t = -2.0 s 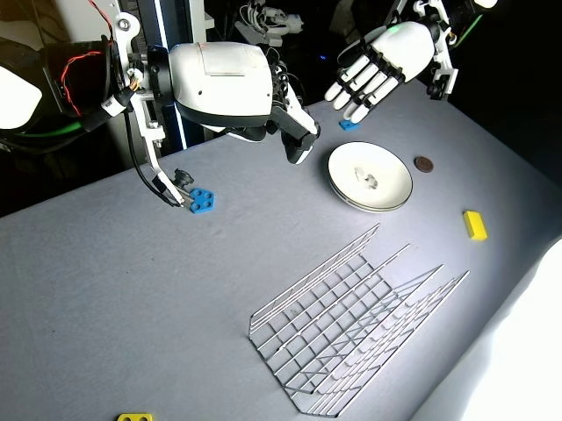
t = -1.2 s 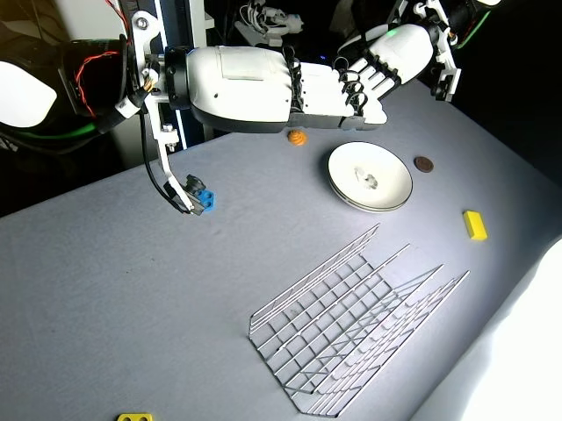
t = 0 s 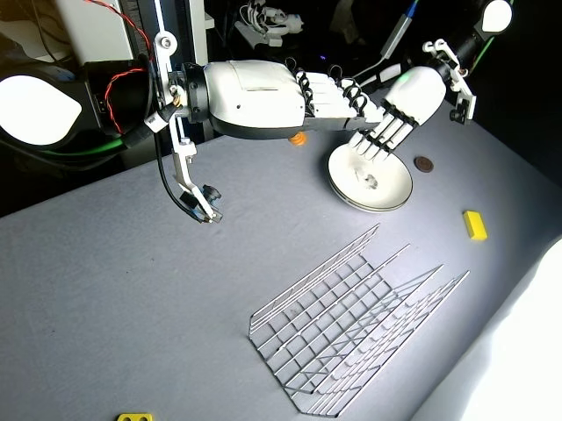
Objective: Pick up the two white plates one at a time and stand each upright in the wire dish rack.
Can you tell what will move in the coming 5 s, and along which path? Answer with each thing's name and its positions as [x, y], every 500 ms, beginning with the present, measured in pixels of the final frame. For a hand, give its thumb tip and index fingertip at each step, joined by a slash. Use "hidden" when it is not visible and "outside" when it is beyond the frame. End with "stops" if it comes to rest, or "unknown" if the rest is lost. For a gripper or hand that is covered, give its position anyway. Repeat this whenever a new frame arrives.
white plate: [370, 175] [370, 175] [370, 175] [370, 175] [370, 175] [359, 178] [353, 180] stops
left robot hand: [277, 121]/[376, 114] [274, 123]/[374, 118] [272, 125]/[371, 122] [272, 127]/[368, 122] [272, 129]/[363, 124] [269, 138]/[360, 136] [270, 157]/[362, 148] [280, 195]/[369, 164] [306, 192]/[385, 158] [312, 195]/[378, 172] [320, 199]/[372, 176]
right robot hand: [357, 86]/[351, 144] [361, 92]/[358, 151] [364, 99]/[363, 156] [369, 103]/[368, 160] [368, 103]/[367, 160] [353, 111]/[349, 164] [342, 116]/[339, 168] stops

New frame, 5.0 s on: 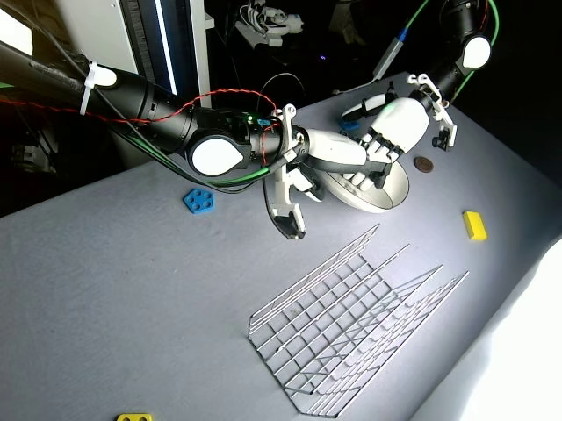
white plate: [353, 180] [352, 179] [351, 178] [348, 172] [349, 161] [352, 146] [354, 131] [357, 142] [360, 168] [363, 195] [370, 224]
left robot hand: [320, 199]/[372, 176] [320, 196]/[353, 177] [320, 193]/[345, 175] [318, 182]/[346, 166] [322, 167]/[352, 155] [332, 149]/[361, 144] [341, 132]/[370, 132] [346, 137]/[378, 141] [349, 159]/[387, 163] [352, 180]/[396, 186] [360, 202]/[405, 211]
right robot hand: [342, 118]/[339, 169] [342, 118]/[339, 169] [344, 110]/[345, 164] [360, 83]/[371, 143] [372, 70]/[387, 132] [380, 66]/[396, 129] [388, 61]/[404, 125] [386, 63]/[403, 125] [378, 68]/[396, 128] [369, 73]/[389, 131] [366, 82]/[385, 139]

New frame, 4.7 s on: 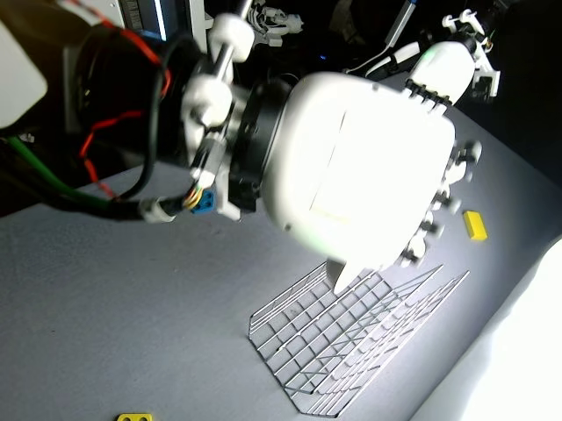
white plate: [364, 206] [374, 235] [383, 265] [375, 294] [364, 317] [356, 329] [352, 334] stops
left robot hand: [353, 189]/[400, 195] [364, 210]/[408, 222] [375, 232]/[416, 250] [372, 252]/[409, 276] [364, 272]/[396, 298] [355, 288]/[383, 315] [353, 294]/[380, 322] [355, 296]/[382, 322] [360, 293]/[386, 323] [367, 288]/[395, 326] [375, 277]/[415, 323]
right robot hand: [366, 75]/[386, 132] [367, 87]/[383, 145] [367, 99]/[381, 158] [369, 107]/[382, 166] [372, 112]/[387, 170] [375, 115]/[391, 172] stops

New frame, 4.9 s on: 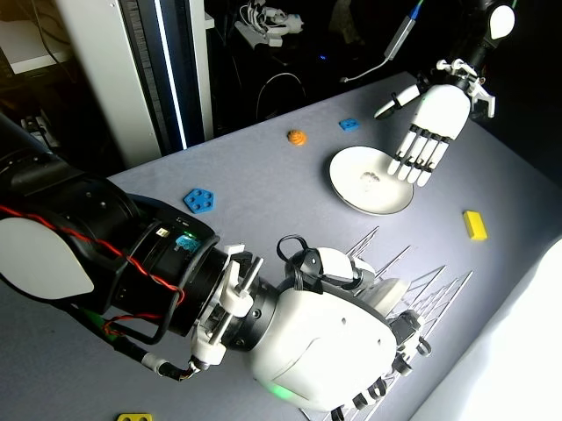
white plate: [371, 181] [371, 181] [371, 181] [374, 180] [378, 180] [383, 179] [385, 178] stops
left robot hand: [373, 281]/[409, 326] [382, 264]/[436, 309] [391, 248]/[463, 292] [376, 229]/[453, 261] [344, 208]/[417, 220] [312, 188]/[382, 180] [325, 185]/[397, 172] [337, 182]/[411, 164] [347, 186]/[421, 165] [351, 186]/[428, 171] [353, 188]/[412, 176]

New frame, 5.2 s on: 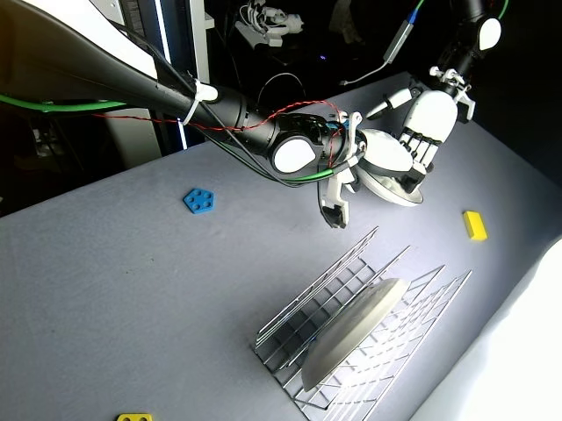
white plate: [387, 177] [386, 176] [380, 178] [381, 175] [381, 172] [386, 172] [392, 171] [400, 173] [410, 179] [411, 189] [405, 203]
left robot hand: [355, 191]/[404, 178] [357, 188]/[389, 176] [350, 192]/[383, 177] [356, 184]/[388, 176] [361, 175]/[394, 176] [368, 170]/[400, 174] [376, 165]/[407, 171] [384, 164]/[416, 170] [395, 166]/[427, 173] [398, 173]/[430, 182] [394, 185]/[425, 196]
right robot hand: [367, 116]/[386, 173] [367, 114]/[387, 173] [368, 114]/[391, 175] [376, 110]/[399, 173] [385, 106]/[408, 171] [388, 105]/[411, 170] [389, 104]/[412, 169] [389, 104]/[411, 169] [387, 105]/[409, 169] [386, 105]/[407, 169] [384, 106]/[405, 168]

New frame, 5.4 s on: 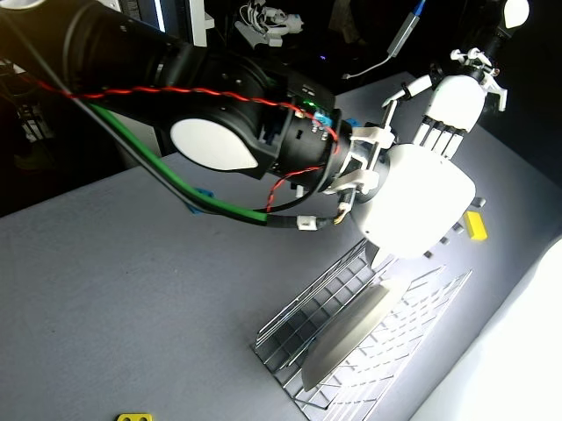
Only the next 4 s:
white plate: [355, 334] [355, 334] [354, 335] [353, 336] [351, 339] [348, 342] stops
white plate: [400, 216] [394, 227] [387, 240] [377, 255] [375, 256] stops
left robot hand: [392, 195]/[422, 208] [387, 204]/[416, 218] [382, 214]/[409, 230] [374, 225]/[400, 242] [376, 221]/[404, 242] [378, 217]/[409, 243] [379, 210]/[419, 241] [372, 194]/[437, 228] [360, 180]/[450, 206]
right robot hand: [383, 106]/[403, 168] [383, 107]/[403, 168] [383, 107]/[402, 168] [382, 107]/[400, 168] [382, 107]/[400, 168] [381, 106]/[399, 168] [381, 106]/[398, 168] [378, 101]/[398, 161] [374, 89]/[400, 147]

